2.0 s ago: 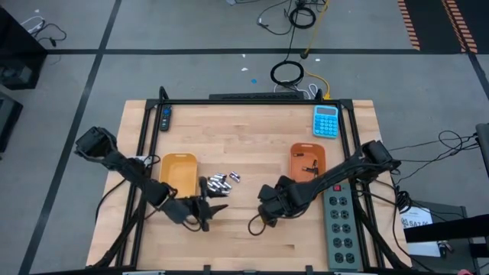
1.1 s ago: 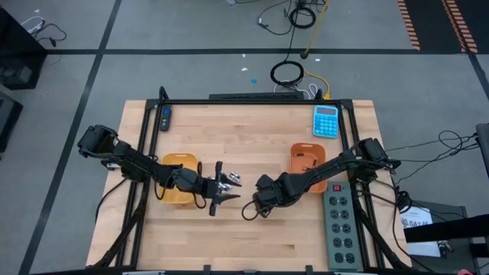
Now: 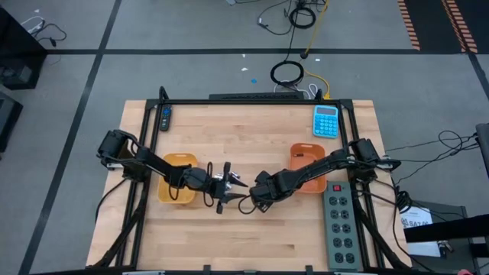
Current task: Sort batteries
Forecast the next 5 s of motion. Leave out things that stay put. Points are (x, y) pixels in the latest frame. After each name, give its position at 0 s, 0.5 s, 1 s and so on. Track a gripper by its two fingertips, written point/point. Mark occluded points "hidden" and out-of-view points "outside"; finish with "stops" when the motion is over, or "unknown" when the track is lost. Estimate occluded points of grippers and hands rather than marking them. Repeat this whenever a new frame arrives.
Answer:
robot's left gripper: (248, 187)/(246, 196) (248, 186)/(247, 195) (248, 186)/(247, 195) (249, 184)/(247, 193) (249, 184)/(247, 193) (248, 185)/(246, 195) (245, 198)/(243, 207) (243, 184)/(243, 191) (234, 176)/(234, 180) (238, 171)/(238, 176) (239, 173)/(238, 181)
robot's right gripper: (266, 196)/(274, 188) (268, 195)/(276, 187) (268, 197)/(276, 189) (272, 197)/(274, 194) (278, 189)/(278, 189) (289, 170)/(289, 170) (297, 177)/(303, 172) (279, 157)/(283, 152) (274, 152)/(276, 150) (275, 141)/(276, 138) (273, 136)/(275, 132)

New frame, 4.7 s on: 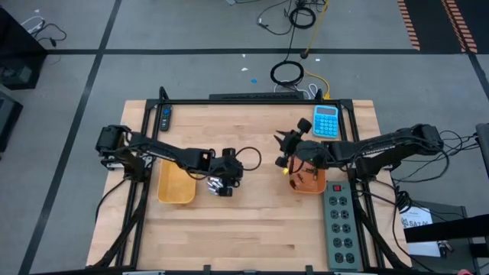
robot's left gripper: (241, 170)/(240, 179) (237, 176)/(235, 182) (236, 177)/(235, 183) (235, 181)/(234, 183) (230, 176)/(230, 179) (192, 177)/(193, 179) (183, 173)/(186, 178) (194, 164)/(198, 171) (215, 167)/(216, 173) (233, 165)/(234, 171) (236, 171)/(235, 177)
robot's right gripper: (274, 135)/(276, 132) (273, 136)/(275, 132) (274, 134)/(276, 131) (275, 133)/(277, 130) (278, 130)/(280, 127) (287, 123)/(290, 120) (286, 124)/(289, 120) (286, 125)/(289, 121) (284, 128)/(286, 124) stops

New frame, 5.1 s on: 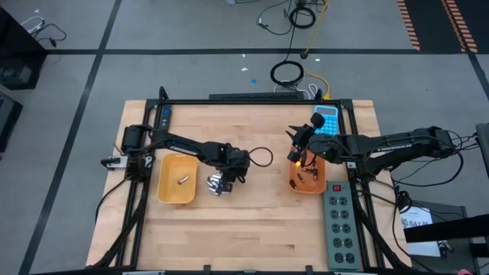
robot's left gripper: (235, 172)/(234, 177) (235, 174)/(235, 175) (230, 171)/(230, 171) (187, 178)/(188, 179) (181, 171)/(184, 176) (208, 167)/(210, 175) (216, 167)/(216, 173) (225, 169)/(224, 175) stops
robot's right gripper: (286, 131)/(289, 127) (288, 132)/(291, 129) (289, 129)/(292, 125) (285, 123)/(287, 119) (284, 123)/(287, 119) (284, 124)/(287, 121) (281, 119)/(284, 115) stops

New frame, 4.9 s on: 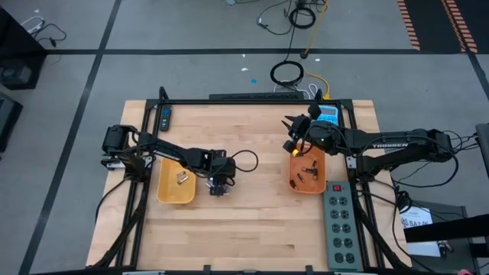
robot's left gripper: (227, 172)/(226, 178) (225, 174)/(225, 176) (226, 175)/(226, 175) (225, 174)/(225, 177) (223, 168)/(223, 174) (213, 195)/(212, 202) (214, 197)/(214, 203) (213, 201)/(213, 206) (213, 204)/(213, 205) (211, 193)/(211, 194) (183, 177)/(184, 178)

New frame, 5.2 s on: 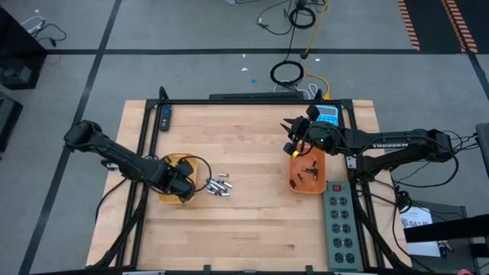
robot's left gripper: (182, 177)/(184, 179) (179, 175)/(180, 177) (178, 171)/(183, 177) (205, 170)/(207, 178) (216, 190)/(216, 198) (214, 191)/(213, 199) (215, 197)/(215, 198) (215, 193)/(215, 194) (182, 175)/(182, 176) (183, 171)/(188, 178) (201, 170)/(203, 178)

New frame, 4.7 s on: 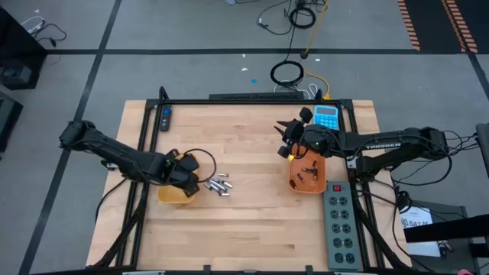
robot's left gripper: (192, 168)/(196, 175) (206, 173)/(207, 180) (208, 177)/(208, 182) (208, 179)/(208, 184) (210, 179)/(209, 186) (210, 181)/(210, 183) (211, 179)/(211, 182) (195, 181)/(195, 184) (175, 178)/(176, 182) (182, 166)/(182, 176) (204, 173)/(202, 183)

